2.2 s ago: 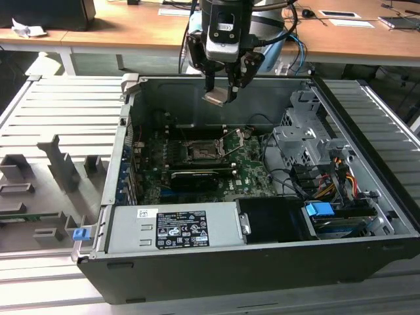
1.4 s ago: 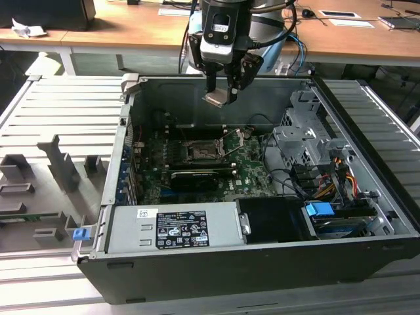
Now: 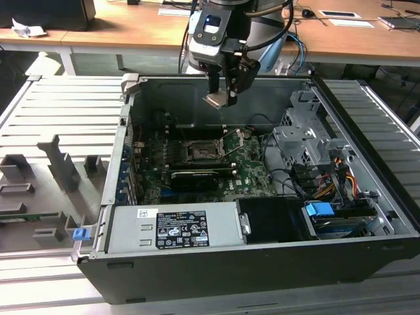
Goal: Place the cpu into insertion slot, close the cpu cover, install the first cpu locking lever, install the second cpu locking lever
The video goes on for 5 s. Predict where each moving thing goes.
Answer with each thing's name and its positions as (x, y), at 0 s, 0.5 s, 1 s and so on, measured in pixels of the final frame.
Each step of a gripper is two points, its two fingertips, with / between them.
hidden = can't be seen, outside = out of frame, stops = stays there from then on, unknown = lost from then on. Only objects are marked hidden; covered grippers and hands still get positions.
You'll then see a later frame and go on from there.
silver square CPU chip: (219, 99) (219, 99) (219, 100) (220, 102) (220, 104) (221, 106) (221, 108) (221, 109) stops
gripper: (229, 107)/(214, 96) (229, 107)/(215, 96) (229, 108)/(216, 96) (228, 111)/(218, 98) (227, 114)/(219, 100) (226, 116)/(221, 102) (225, 118)/(222, 104) (224, 120)/(223, 106) stops

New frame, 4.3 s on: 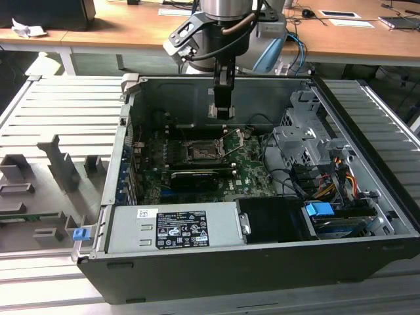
silver square CPU chip: (221, 112) (221, 112) (221, 113) (220, 115) (220, 116) (220, 117) (220, 118) stops
gripper: (223, 121)/(224, 107) (223, 122)/(224, 108) (222, 123)/(225, 110) (222, 125)/(224, 111) (223, 127)/(223, 113) (223, 127)/(222, 113) (223, 128)/(222, 114) stops

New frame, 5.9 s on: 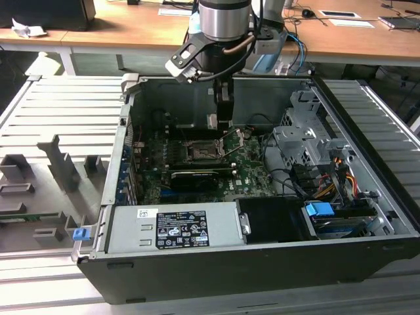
silver square CPU chip: (219, 122) (219, 123) (219, 124) (218, 127) (217, 128) (215, 131) (212, 135) (210, 137) stops
gripper: (222, 132)/(221, 118) (222, 132)/(221, 118) (222, 134)/(221, 120) (222, 136)/(220, 122) (222, 138)/(219, 124) (219, 141)/(216, 127) (215, 145)/(213, 131) (214, 146)/(212, 132) stops

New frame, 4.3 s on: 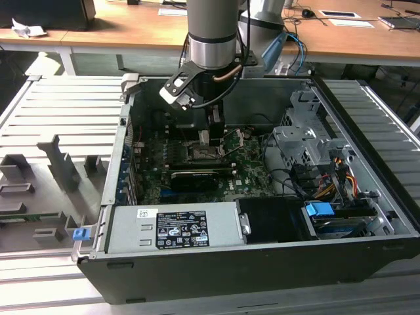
silver square CPU chip: (210, 138) (209, 139) (209, 140) (209, 140) (208, 141) (208, 141) (207, 142) (206, 142) stops
gripper: (214, 147)/(212, 133) (214, 148)/(212, 134) (214, 149)/(211, 135) (214, 149)/(211, 135) (214, 150)/(211, 136) (213, 151)/(210, 137) (211, 151)/(210, 137) (210, 151)/(208, 137) stops

